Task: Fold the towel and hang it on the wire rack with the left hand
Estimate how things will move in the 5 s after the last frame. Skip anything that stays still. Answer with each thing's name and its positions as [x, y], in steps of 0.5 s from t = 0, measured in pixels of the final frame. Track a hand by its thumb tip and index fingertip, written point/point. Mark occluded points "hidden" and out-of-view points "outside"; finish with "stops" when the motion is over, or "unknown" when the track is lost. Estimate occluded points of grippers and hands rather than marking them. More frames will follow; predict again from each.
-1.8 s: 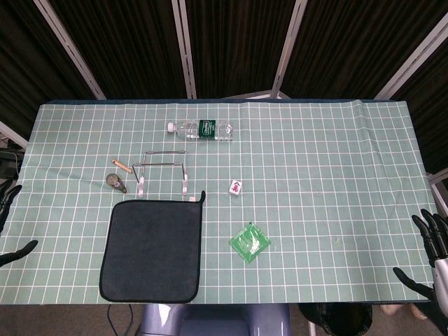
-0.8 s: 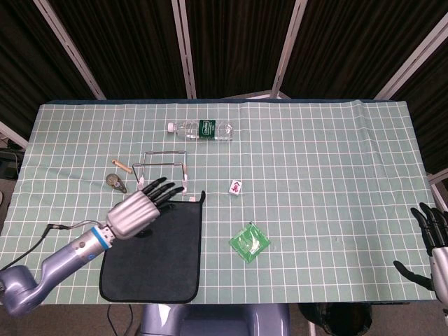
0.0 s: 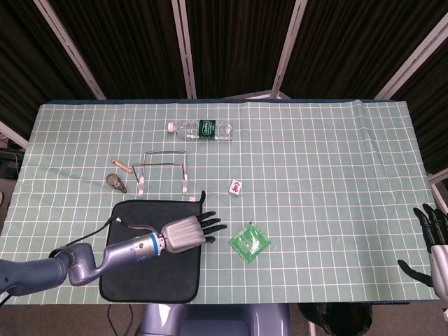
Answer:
blue and gray towel: [152, 251] [152, 251] [152, 251] [151, 251] [150, 251] [144, 251] [136, 250] [132, 250] [128, 250] stops
left robot hand: [214, 239]/[227, 226] [210, 242]/[223, 228] [208, 243]/[221, 229] [205, 242]/[219, 228] [199, 242]/[215, 227] [183, 242]/[199, 225] [147, 241]/[163, 225] [135, 240]/[151, 224] [124, 239]/[140, 223] [118, 241]/[138, 223] [100, 248]/[134, 220]
right robot hand: [399, 261]/[414, 209] [398, 262]/[413, 209] [398, 262]/[412, 209] [396, 263]/[411, 210] [395, 264]/[410, 211] [393, 265]/[406, 212] [389, 266]/[400, 214] [388, 266]/[398, 214] stops

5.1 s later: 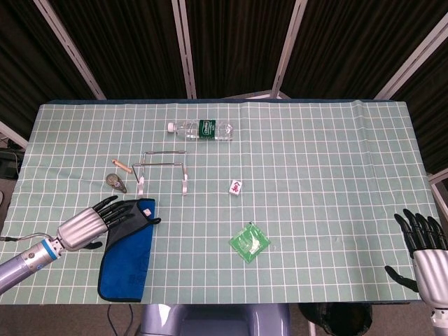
left robot hand: [102, 244]/[134, 215] [135, 226]/[154, 196] [155, 220]/[170, 193] [159, 220]/[175, 195] [157, 219]/[173, 193] [151, 212]/[165, 189] [136, 208]/[152, 184] [129, 220]/[152, 188] [121, 229]/[146, 191] [133, 247]/[160, 208] [138, 256]/[162, 215]

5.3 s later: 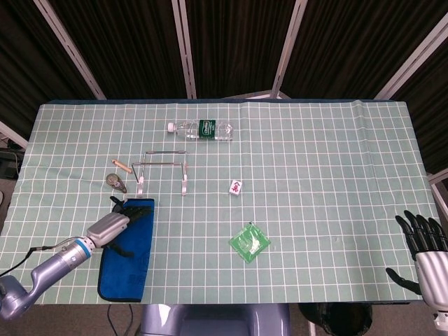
blue and gray towel: [127, 250] [127, 250] [127, 250] [127, 250] [127, 250] [127, 250] [127, 251] [127, 252] [128, 246] [131, 228] [134, 193]
left robot hand: [133, 255]/[153, 211] [124, 237]/[145, 198] [120, 220]/[144, 188] [139, 211]/[153, 192] [142, 208]/[152, 195] [142, 209]/[151, 197] [143, 212]/[149, 201] [143, 215]/[148, 206] [139, 211]/[144, 203] [130, 201]/[135, 192] [122, 176]/[127, 166]

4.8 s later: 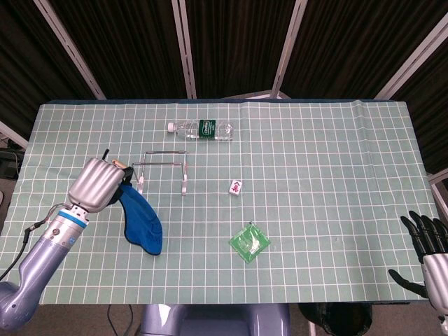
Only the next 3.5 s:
blue and gray towel: [134, 209] [132, 168] [152, 165] [159, 162] [157, 162] [158, 164] [160, 174] [160, 176]
left robot hand: [122, 191]/[127, 182] [121, 153]/[125, 142] [148, 146]/[152, 137] [157, 135]/[161, 126] [152, 132]/[157, 124] [154, 138]/[158, 130] [170, 145]/[177, 106] [156, 156]/[163, 103]
right robot hand: [389, 270]/[402, 217] [391, 270]/[404, 217] [392, 268]/[406, 215] [395, 266]/[409, 213] [396, 265]/[411, 212] [396, 265]/[410, 212] [394, 265]/[408, 212] [393, 266]/[407, 213]

